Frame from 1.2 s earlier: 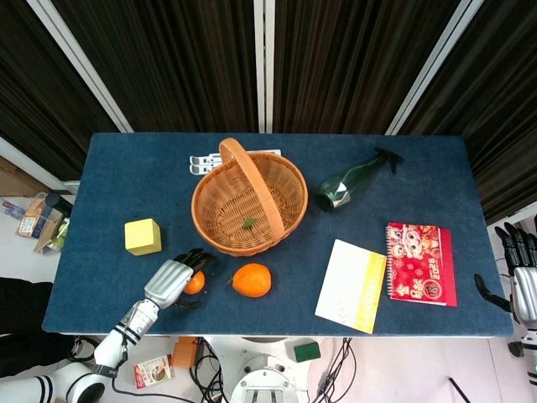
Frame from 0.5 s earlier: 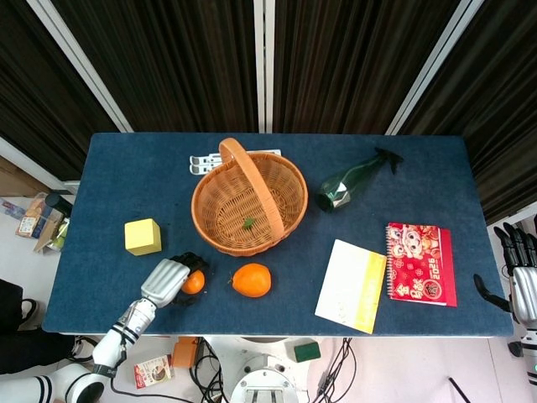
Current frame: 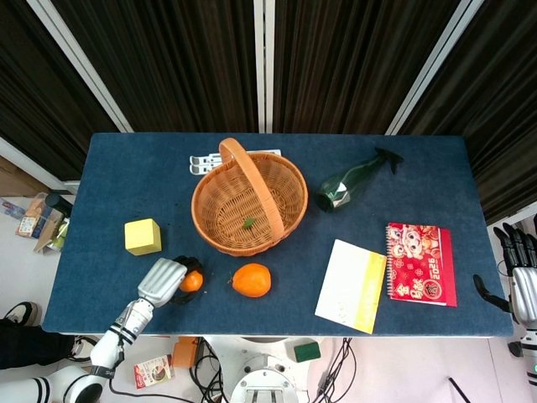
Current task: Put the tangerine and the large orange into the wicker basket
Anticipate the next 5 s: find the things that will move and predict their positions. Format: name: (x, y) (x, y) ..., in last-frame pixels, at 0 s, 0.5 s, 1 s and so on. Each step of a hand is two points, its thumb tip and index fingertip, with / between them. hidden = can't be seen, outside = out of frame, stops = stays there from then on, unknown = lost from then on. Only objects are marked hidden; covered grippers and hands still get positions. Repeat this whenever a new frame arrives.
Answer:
small tangerine: (190, 280) (177, 252) (209, 210) (240, 196) (247, 203) stops
left robot hand: (191, 297)/(202, 271) (181, 265)/(189, 242) (215, 224)/(222, 200) (246, 208)/(250, 185) (252, 216)/(254, 190) (238, 220)/(244, 191) (201, 244)/(209, 214) (173, 286)/(179, 255) (198, 302)/(209, 263) (221, 303)/(237, 262) (238, 304)/(259, 263)

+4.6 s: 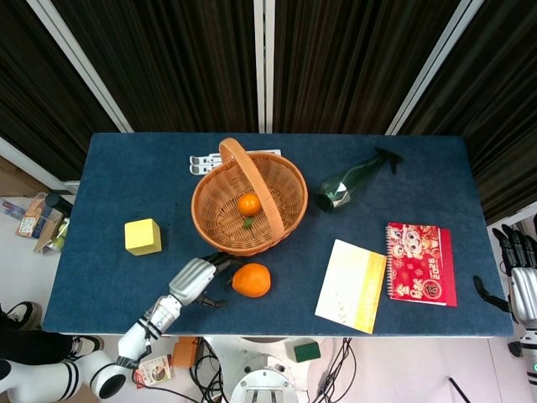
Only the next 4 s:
large orange: (252, 280) (252, 280) (254, 282) (250, 290) (214, 240) (233, 210) (240, 203) (220, 206) (220, 206)
left robot hand: (226, 303)/(243, 262) (242, 304)/(263, 263) (253, 305)/(271, 268) (253, 306)/(265, 274) (220, 257)/(227, 223) (243, 227)/(246, 195) (252, 219)/(251, 185) (229, 221)/(237, 185) (131, 269)/(134, 233)

